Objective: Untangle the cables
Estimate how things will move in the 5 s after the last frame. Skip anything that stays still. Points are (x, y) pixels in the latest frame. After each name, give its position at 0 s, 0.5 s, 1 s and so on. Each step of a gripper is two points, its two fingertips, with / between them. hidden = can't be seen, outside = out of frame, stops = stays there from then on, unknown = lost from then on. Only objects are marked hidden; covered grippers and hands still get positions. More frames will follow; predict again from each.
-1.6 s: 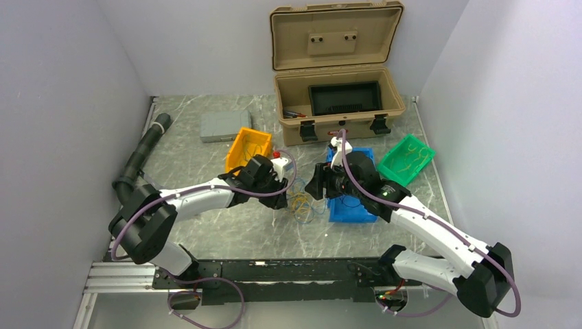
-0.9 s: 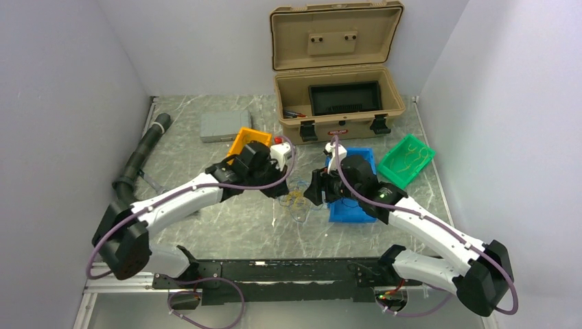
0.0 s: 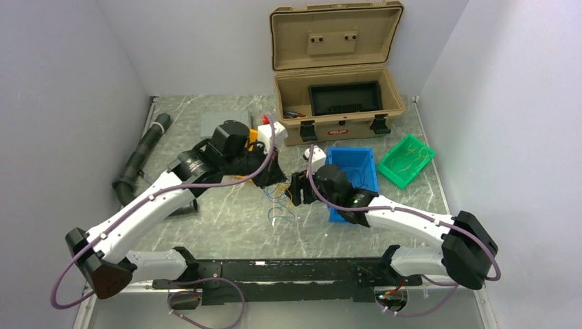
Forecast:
yellow cable: (283, 190) (275, 172) (261, 160) (245, 168) (242, 186) (242, 180) (222, 147) (227, 160) (230, 161) (218, 149) (186, 131)
blue cable: (278, 202) (290, 193) (292, 190) (280, 198) (273, 206) (275, 207) (270, 203) (253, 207) (251, 210) (261, 213) (281, 204)
robot's left gripper: (286, 178)/(286, 178) (235, 133)/(235, 133) (179, 127)/(179, 127) (224, 134)/(224, 134) (235, 143)/(235, 143) (229, 134)/(229, 134) (177, 112)/(177, 112) (204, 118)/(204, 118) (215, 118)/(215, 118) (192, 107)/(192, 107) (125, 102)/(125, 102)
robot's right gripper: (286, 191)/(300, 184) (310, 194)/(318, 194) (311, 188)/(317, 188) (291, 185)/(310, 174) (267, 190)/(281, 171) (253, 191)/(258, 184) (287, 202)/(288, 201) (275, 202)/(291, 187) (247, 200)/(258, 180) (259, 208)/(260, 208) (306, 198)/(307, 198)

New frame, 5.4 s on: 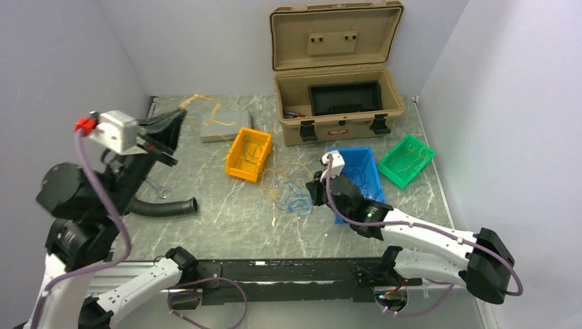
yellow cable: (247, 147) (281, 154) (297, 146) (300, 138) (293, 133) (286, 137) (286, 138) (286, 138) (287, 137) (294, 131) (295, 130)
blue cable: (294, 197) (312, 169) (333, 152) (330, 138) (312, 127) (303, 128) (303, 128) (303, 129) (304, 127) (312, 117) (310, 123)
robot's left gripper: (186, 107)/(186, 107) (181, 135)/(181, 135) (123, 153)/(123, 153) (176, 157)/(177, 157) (185, 167)/(210, 171) (233, 156)/(251, 166) (259, 151)/(267, 158) (270, 148)/(276, 154) (287, 153)/(287, 153) (270, 193)/(270, 193) (241, 183)/(241, 183)
robot's right gripper: (307, 183)/(308, 183) (323, 149)/(324, 149) (378, 128)/(379, 128) (342, 96)/(343, 96) (307, 90)/(307, 90) (301, 95)/(301, 95) (301, 94)/(302, 93) (301, 94)/(302, 93) (302, 92)/(303, 92) (339, 61)/(339, 61) (356, 64)/(357, 64)

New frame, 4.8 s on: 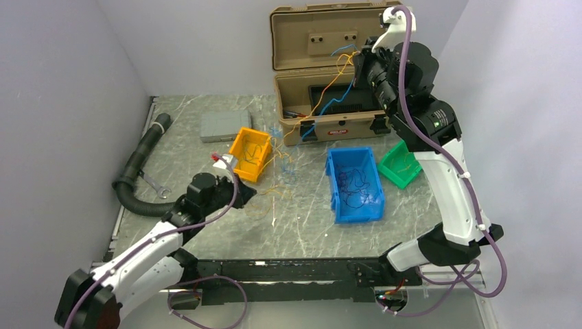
yellow cable: (300, 125) (287, 136) (271, 166) (257, 195) (258, 199) (265, 182) (270, 165) (273, 167) (274, 172) (264, 188) (226, 180)
blue cable: (314, 118) (305, 130) (284, 162) (263, 198) (264, 208) (271, 201) (282, 193) (288, 192) (290, 192) (273, 196) (300, 190)
robot's left gripper: (255, 190)/(255, 190) (226, 173)/(226, 173) (242, 161)/(242, 161) (256, 174)/(256, 174) (257, 175)/(257, 175) (233, 161)/(233, 161) (211, 158)/(211, 158) (195, 154)/(195, 154) (222, 156)/(222, 156) (250, 160)/(250, 160) (157, 154)/(157, 154)
robot's right gripper: (356, 57)/(357, 57) (348, 86)/(349, 86) (302, 160)/(316, 152) (267, 182)/(274, 164) (254, 191)/(260, 175) (281, 181)/(281, 181) (312, 164)/(313, 164) (331, 165)/(331, 165) (324, 165)/(324, 165) (286, 166)/(286, 166) (349, 175)/(349, 176)

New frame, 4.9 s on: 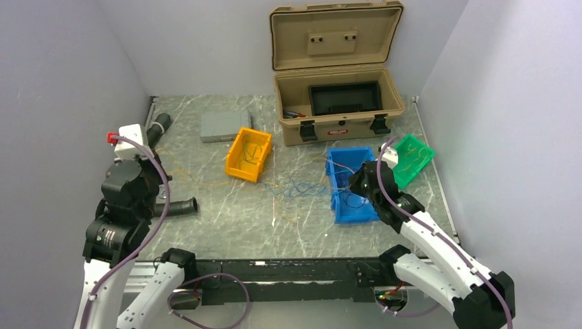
yellow cable: (227, 181) (217, 177) (215, 154) (213, 142) (210, 137) (216, 136) (275, 153) (288, 154) (300, 123) (311, 114) (324, 115)
blue cable: (301, 189) (290, 195) (287, 198) (284, 201) (278, 202) (284, 200) (292, 201) stops
robot's left gripper: (157, 154)/(157, 154) (185, 146)/(185, 146) (199, 130)/(199, 130) (193, 113)/(193, 113) (192, 108)/(192, 108) (194, 110)/(194, 110) (229, 139)/(229, 139) (235, 150)/(252, 153) (257, 170)/(274, 180) (273, 175)/(289, 184) (298, 192)/(299, 193)
robot's right gripper: (350, 177)/(350, 177) (320, 168)/(334, 169) (271, 195)/(285, 179) (242, 203)/(253, 183) (229, 200)/(232, 189) (229, 173)/(229, 172) (265, 104)/(266, 104) (277, 84)/(277, 84) (291, 67)/(291, 67) (307, 53)/(308, 53) (331, 45)/(331, 45)

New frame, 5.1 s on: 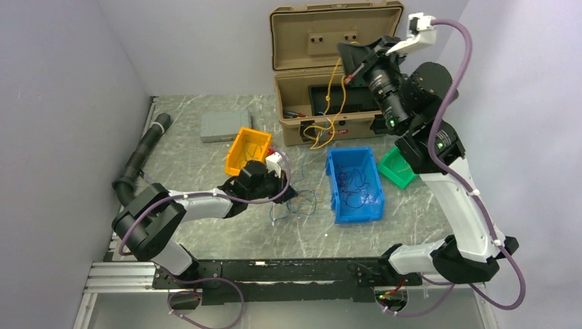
yellow cable: (326, 115) (388, 137) (406, 161) (404, 150) (404, 149) (416, 153) (408, 164) (407, 164) (406, 165) (405, 166) (401, 169)
blue cable: (295, 203) (285, 204) (273, 206) stops
robot's left gripper: (297, 193)/(297, 193) (263, 200)/(263, 200) (252, 198)/(252, 198) stops
robot's right gripper: (341, 43)/(341, 43) (419, 55)/(420, 55) (421, 75)/(422, 75) (425, 80)/(425, 80) (432, 71)/(433, 71) (453, 73)/(454, 73) (438, 92)/(439, 93) (443, 102)/(443, 103) (440, 107)/(440, 107) (428, 118)/(428, 118) (411, 142)/(412, 142)

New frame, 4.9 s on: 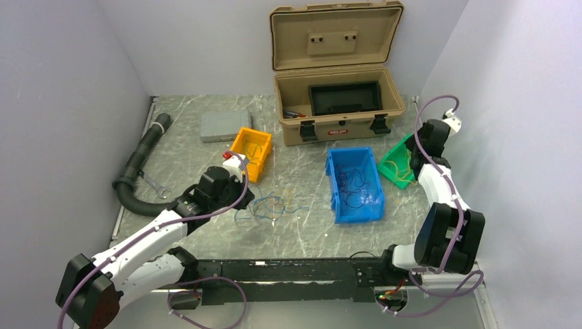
blue cable: (270, 206) (266, 207) (265, 207) (262, 208) (262, 208) (262, 208) (263, 209) (264, 209) (264, 209) (260, 210) (258, 214)
robot's left gripper: (253, 196)/(253, 196) (253, 193)/(253, 193) (252, 194)/(252, 194) (251, 195)/(251, 195) (252, 196)/(252, 196) (252, 197)/(252, 197) (253, 198)/(253, 198) (254, 200)/(254, 200) (255, 199)/(255, 199) (256, 189)/(256, 189) (257, 182)/(257, 182)
robot's right gripper: (413, 138)/(413, 138) (405, 160)/(405, 160) (408, 154)/(412, 159) (413, 142)/(427, 160) (396, 169)/(406, 187) (394, 181)/(395, 183) (408, 159)/(408, 160) (410, 158)/(410, 158) (412, 147)/(418, 158) (379, 128)/(399, 140) (302, 171)/(318, 166)

